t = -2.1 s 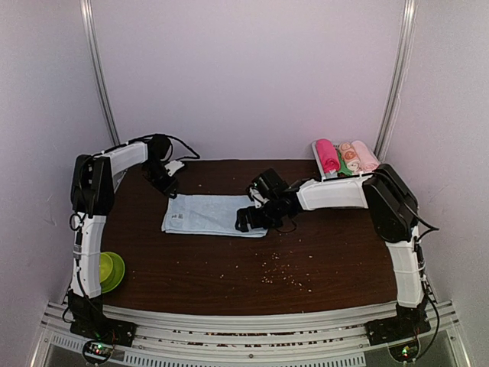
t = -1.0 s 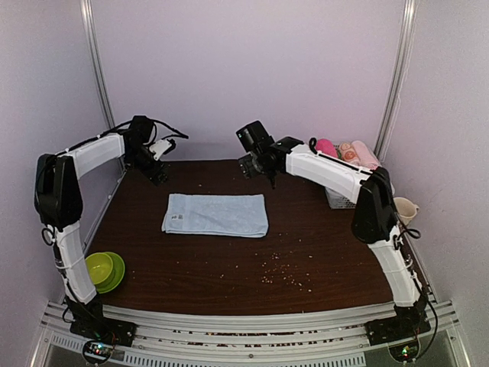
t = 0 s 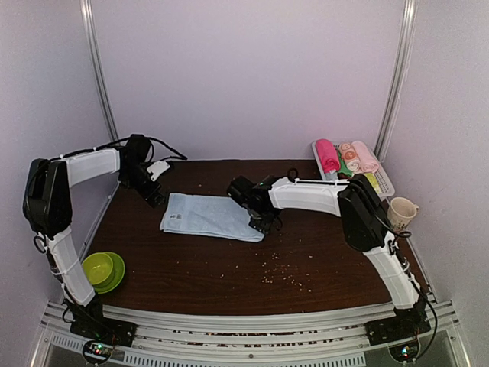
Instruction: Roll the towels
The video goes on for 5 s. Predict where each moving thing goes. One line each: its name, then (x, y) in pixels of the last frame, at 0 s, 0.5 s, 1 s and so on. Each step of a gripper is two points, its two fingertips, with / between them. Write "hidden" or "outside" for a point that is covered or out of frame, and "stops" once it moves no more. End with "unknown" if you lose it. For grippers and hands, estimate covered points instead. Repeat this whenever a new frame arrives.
light blue towel: (213, 217) (212, 221) (212, 223) (212, 224) (213, 227) (223, 229) stops
robot's left gripper: (149, 188)/(165, 204) (144, 191)/(160, 208) (143, 196)/(158, 214) (144, 205)/(156, 226) (157, 192)/(166, 214) (190, 177)/(197, 200) (165, 155)/(179, 179) (195, 227)/(195, 259) (210, 245)/(206, 277) (212, 262)/(211, 271) (207, 261)/(207, 262)
robot's right gripper: (266, 225)/(279, 200) (250, 251)/(262, 223) (257, 192)/(278, 173) (256, 213)/(274, 192) (257, 235)/(274, 211) (269, 252)/(291, 230) (276, 229)/(299, 205) (269, 223)/(286, 192) (280, 218)/(300, 187) (277, 233)/(289, 200) (263, 268)/(264, 233)

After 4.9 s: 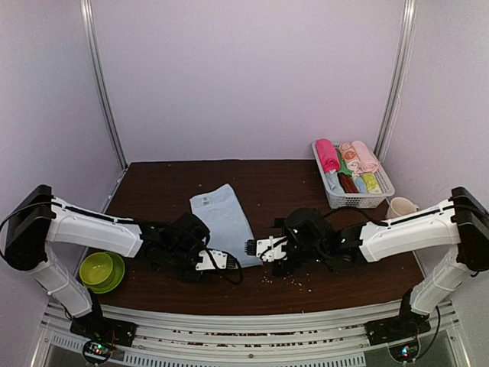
light blue towel: (224, 230) (222, 232) (222, 233) (222, 233) (221, 237) (219, 241) (219, 242) (221, 242) (225, 242) stops
robot's left gripper: (208, 265)/(208, 266) (206, 255)/(206, 256) (208, 261)/(208, 261) (207, 265)/(207, 265) (208, 265)/(208, 265) (203, 261)/(201, 285) (200, 257)/(198, 281) (204, 265)/(200, 288) (211, 277)/(205, 297) (213, 282)/(213, 282) (214, 278)/(214, 278)
robot's right gripper: (265, 264)/(267, 229) (250, 274)/(251, 241) (243, 290)/(244, 260) (248, 277)/(251, 260) (250, 272)/(250, 271) (248, 279)/(248, 278) (239, 273)/(239, 272) (255, 279)/(255, 278) (256, 278)/(256, 277) (258, 273)/(258, 272) (255, 264)/(255, 264)

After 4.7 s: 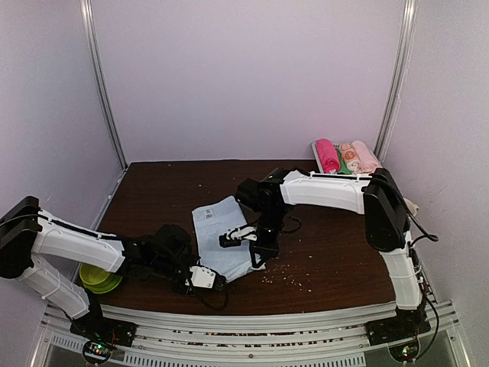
light blue towel: (227, 241) (228, 240) (228, 239) (228, 237) (228, 235) (228, 234) (227, 233) (227, 233) (228, 233) (240, 236) (248, 246)
robot's left gripper: (213, 282)/(212, 283) (217, 273)/(217, 273) (217, 273)/(217, 273) (219, 269)/(219, 274) (212, 247)/(214, 265) (225, 253)/(225, 270) (234, 257)/(233, 275) (235, 256)/(235, 272) (236, 262)/(236, 263) (253, 266)/(253, 267) (242, 288)/(242, 290)
robot's right gripper: (255, 267)/(255, 266) (259, 264)/(259, 264) (254, 254)/(254, 251) (254, 251)/(255, 247) (254, 248)/(255, 244) (255, 246)/(256, 242) (255, 246)/(257, 242) (256, 246)/(258, 241) (258, 247)/(262, 236) (288, 215)/(306, 195) (292, 235)/(310, 207)

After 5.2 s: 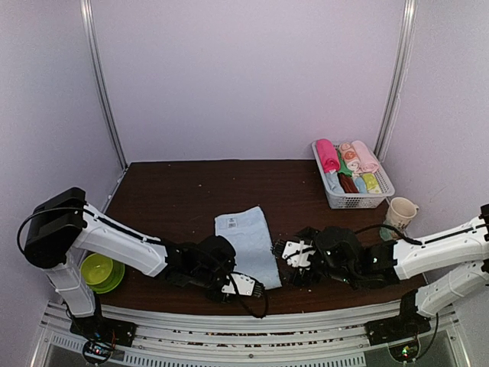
light blue towel: (248, 249) (243, 250) (241, 250) (239, 251) (238, 251) (238, 250) (237, 247) (234, 247) (234, 245) stops
robot's left gripper: (241, 287)/(241, 288) (235, 286)/(235, 287) (231, 286)/(231, 287) (230, 285)/(229, 286) (228, 283)/(227, 284) (227, 285)/(226, 285) (223, 264)/(216, 285) (202, 247)/(197, 282) (201, 258)/(195, 283) (213, 268)/(207, 284) (212, 260)/(206, 280)
robot's right gripper: (282, 269)/(294, 236) (264, 295)/(266, 267) (269, 290)/(275, 263) (265, 300)/(269, 271) (250, 301)/(250, 275) (249, 287)/(248, 280) (248, 283)/(248, 282) (244, 279)/(244, 278) (237, 274)/(238, 274) (244, 266)/(244, 265) (244, 264)/(244, 264)

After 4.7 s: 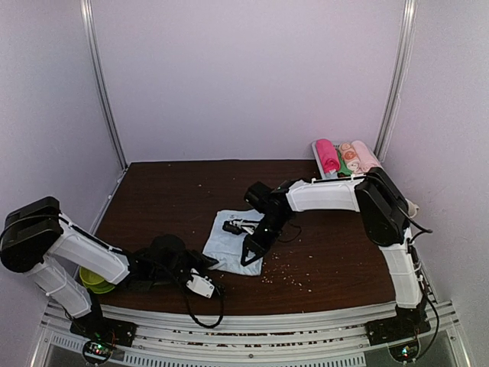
robot's left gripper: (217, 261)/(211, 277) (219, 248)/(215, 271) (223, 260)/(215, 280) (226, 253)/(220, 268) (225, 258)/(225, 259) (222, 261)/(221, 262) (224, 261)/(223, 262) (225, 258)/(224, 259) (225, 263)/(224, 264) (225, 263)/(224, 264) (225, 259)/(219, 264)
robot's right gripper: (244, 264)/(244, 263) (244, 264)/(244, 264) (244, 264)/(244, 263) (245, 264)/(245, 263) (246, 263)/(247, 262) (263, 231)/(272, 218) (278, 262)/(285, 235) (259, 285)/(259, 258) (241, 271)/(242, 251) (244, 270)/(244, 259) (244, 266)/(244, 264)

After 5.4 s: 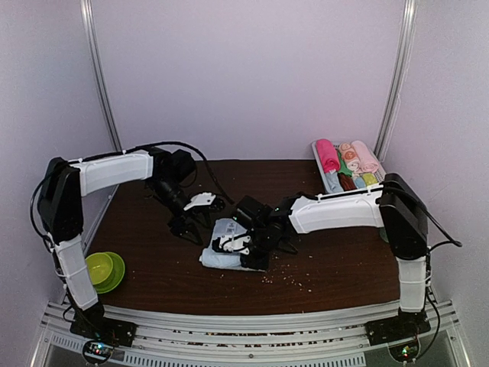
light blue towel: (234, 246) (235, 245) (237, 244) (239, 243) (243, 242) stops
robot's left gripper: (210, 229)/(202, 245) (199, 231)/(194, 253) (209, 245)/(202, 268) (219, 251)/(213, 267) (223, 254)/(222, 256) (229, 257)/(229, 258) (231, 253)/(231, 254) (230, 252)/(230, 253) (229, 251)/(229, 251) (229, 250)/(229, 251) (214, 220)/(211, 228)
robot's right gripper: (244, 266)/(244, 263) (244, 262)/(245, 260) (245, 259)/(246, 258) (246, 258)/(247, 257) (250, 257)/(254, 251) (279, 231)/(290, 214) (279, 262)/(285, 232) (255, 270)/(255, 241) (248, 263)/(247, 243) (250, 255)/(249, 247) (250, 253)/(250, 247)

